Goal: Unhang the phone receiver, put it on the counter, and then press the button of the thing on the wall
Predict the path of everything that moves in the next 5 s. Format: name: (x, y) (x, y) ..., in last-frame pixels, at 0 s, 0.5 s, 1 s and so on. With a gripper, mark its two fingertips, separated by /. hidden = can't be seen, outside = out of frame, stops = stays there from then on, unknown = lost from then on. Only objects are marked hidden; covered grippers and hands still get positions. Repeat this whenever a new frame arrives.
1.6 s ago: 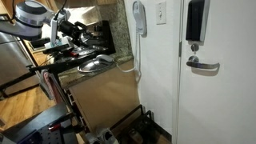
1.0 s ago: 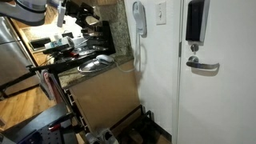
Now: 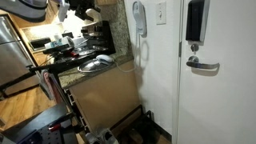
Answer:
gripper: (100, 11)/(94, 20) (106, 2)/(98, 9) (109, 8)/(101, 11) (111, 8)/(108, 9) (111, 8)/(110, 8) (113, 7)/(113, 7) outside/(117, 0) stops

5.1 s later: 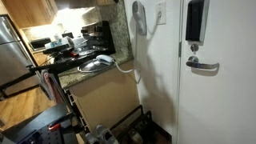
gripper: (118, 1)/(118, 1) (117, 1)/(117, 1) (117, 1)/(117, 1) (117, 1)/(117, 1) (119, 1)/(119, 1) (122, 2)/(122, 2) (122, 1)/(122, 1) (125, 4)/(125, 4) (128, 6)/(127, 6) (128, 7)/(128, 7) (131, 8)/(130, 8)

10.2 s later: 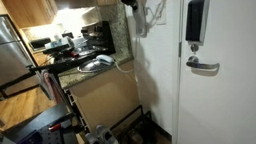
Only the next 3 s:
gripper: (136, 9)/(136, 9) (136, 9)/(136, 9) (136, 9)/(136, 9) (132, 14)/(132, 14) (130, 16)/(130, 16) (131, 10)/(131, 10) (133, 8)/(133, 8)

